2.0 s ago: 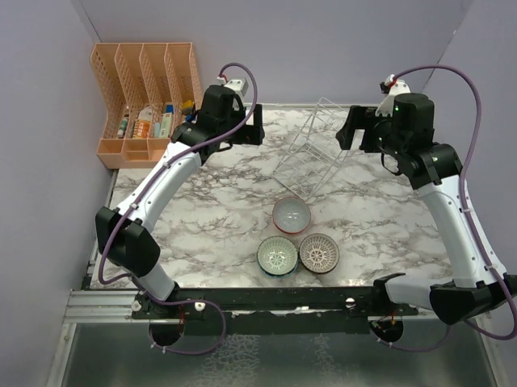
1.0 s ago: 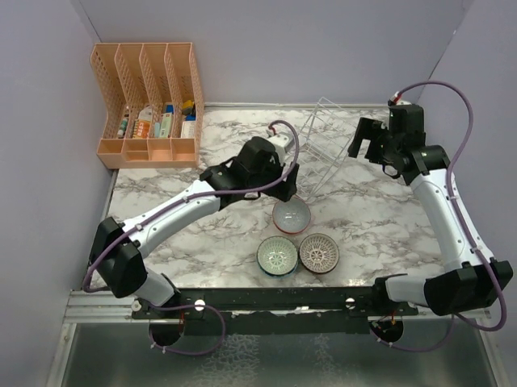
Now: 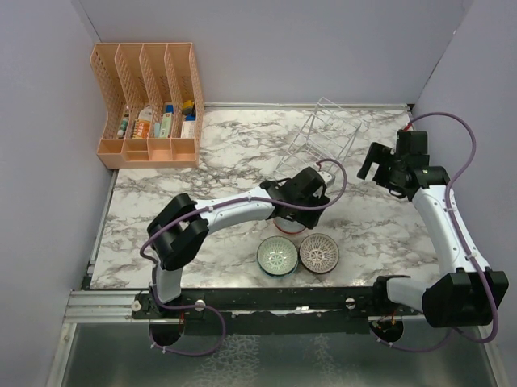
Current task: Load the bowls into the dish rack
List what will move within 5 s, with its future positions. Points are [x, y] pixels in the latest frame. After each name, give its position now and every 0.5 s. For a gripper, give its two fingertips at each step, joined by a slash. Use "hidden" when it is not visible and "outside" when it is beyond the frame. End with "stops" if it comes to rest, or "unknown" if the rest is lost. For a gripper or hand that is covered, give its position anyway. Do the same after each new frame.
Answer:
grey bowl: [291, 215] [291, 215] [289, 213] [287, 209] [280, 213] hidden [285, 166] [297, 148] [279, 138] [249, 141] [239, 143]
robot's left gripper: [305, 217]/[317, 225] [305, 219]/[314, 224] [308, 220]/[309, 220] [308, 214]/[308, 214] [296, 221]/[296, 221] [308, 197]/[308, 197] [297, 163]/[297, 163] [302, 142]/[302, 142] [284, 132]/[284, 131] [254, 130]/[255, 130] [244, 136]/[244, 136]
robot's right gripper: [360, 174]/[389, 184] [359, 174]/[387, 185] [359, 174]/[387, 184] [359, 174]/[387, 185] [357, 178]/[385, 188] [356, 178]/[383, 189] [349, 178]/[374, 190] [344, 181]/[368, 192] [345, 177]/[368, 187] [341, 192]/[342, 193] [325, 191]/[326, 191]

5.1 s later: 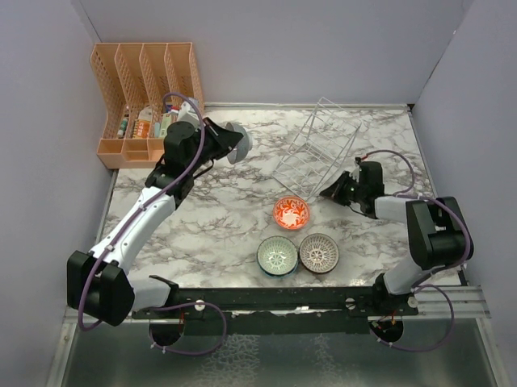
grey bowl: [238, 143] [234, 143] [230, 143] [232, 143] [256, 144] [281, 146] [285, 150] stops
robot's left gripper: [242, 135]/[242, 135] [238, 135]/[238, 134] [235, 134]/[235, 134] [234, 135]/[235, 135] [254, 133]/[254, 133] [278, 138]/[278, 138] [280, 141]/[280, 141] [280, 143]/[280, 143] [278, 146]/[278, 146] [276, 157]/[274, 151] [277, 157]/[273, 143]
robot's right gripper: [320, 193]/[321, 193] [314, 195]/[314, 195] [299, 185]/[300, 186] [299, 189]/[301, 191] [320, 182]/[335, 192] [328, 196]/[347, 205] stops

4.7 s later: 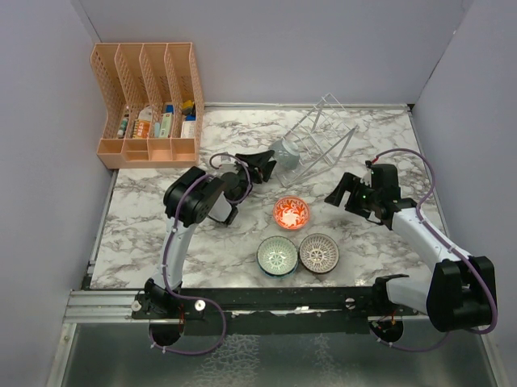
orange patterned bowl: [291, 213] [291, 213] [291, 213] [291, 213] [291, 213] [289, 212] [284, 207] [285, 169] [291, 133] [294, 116] [294, 115]
robot's left gripper: [275, 159]/[273, 151] [276, 156]/[272, 142] [278, 146]/[290, 136] [290, 212]/[311, 218] [297, 219]/[315, 228] [295, 216]/[305, 222] [300, 212]/[300, 212] [314, 183]/[314, 183] [295, 112]/[295, 112] [291, 107]/[291, 107] [289, 101]/[289, 101]
robot's right gripper: [326, 199]/[345, 207] [326, 198]/[345, 206] [330, 176]/[351, 184] [357, 136]/[384, 147] [357, 142]/[384, 153] [355, 143]/[382, 155] [355, 144]/[382, 156] [355, 141]/[382, 153] [350, 133]/[376, 145] [346, 136]/[371, 147] [345, 137]/[371, 148]

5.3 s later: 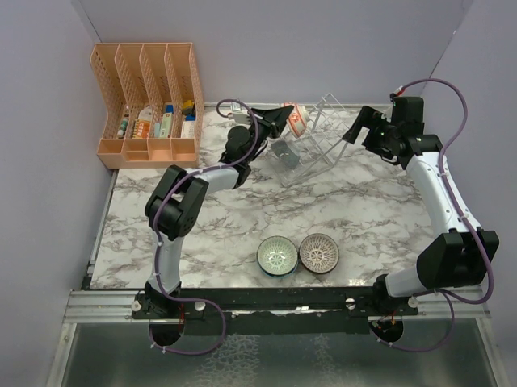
orange patterned bowl: [296, 120] [297, 128] [298, 136] [299, 139] [299, 141] [298, 143] stops
robot's left gripper: [292, 106]/[292, 106] [294, 114]/[294, 114] [294, 122]/[294, 122] [295, 124]/[295, 124] [296, 128]/[296, 126] [294, 133]/[294, 128] [293, 134]/[294, 125] [285, 139]/[288, 126] [282, 143]/[286, 129] [268, 149]/[278, 133] [274, 219]/[295, 225]
robot's right gripper: [344, 137]/[369, 148] [343, 139]/[368, 150] [341, 141]/[366, 151] [341, 142]/[365, 152] [340, 142]/[364, 152] [339, 143]/[363, 152] [338, 141]/[362, 151] [337, 143]/[361, 153] [337, 144]/[361, 153] [338, 146]/[362, 155] [337, 155]/[361, 164]

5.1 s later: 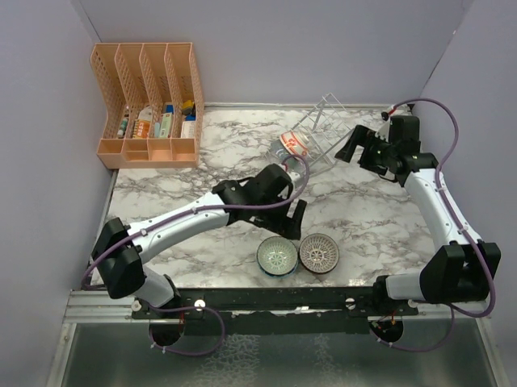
pale green patterned bowl: [277, 256] [277, 256] [277, 256] [277, 256] [275, 254] [275, 246] [278, 220] [290, 166] [311, 130] [313, 114] [311, 123]
robot's left gripper: [279, 228]/[299, 237] [292, 249]/[306, 262] [287, 257]/[297, 267] [285, 261]/[296, 271] [292, 268]/[293, 269] [292, 259]/[292, 259] [294, 243]/[295, 243] [299, 171]/[299, 171] [314, 115]/[315, 115] [309, 104]/[309, 104] [303, 112]/[303, 112]

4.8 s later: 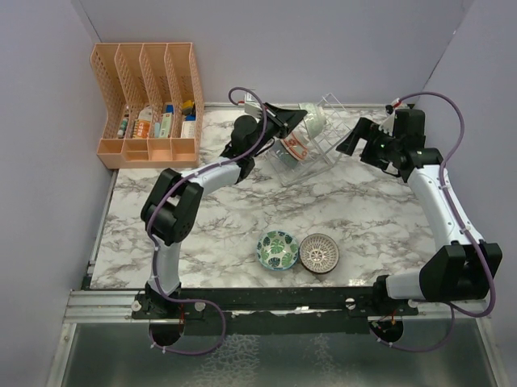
pale green patterned bowl: [312, 120] [309, 128] [309, 130] [307, 131] [305, 133] [304, 135] stops
robot's left gripper: [304, 111]/[305, 110] [303, 117]/[303, 117] [303, 120]/[303, 120] [302, 121]/[302, 121] [298, 124]/[298, 124] [296, 129]/[296, 128] [294, 132]/[294, 132] [290, 137]/[291, 135] [291, 140]/[292, 136] [285, 142]/[290, 134] [274, 146]/[292, 132]

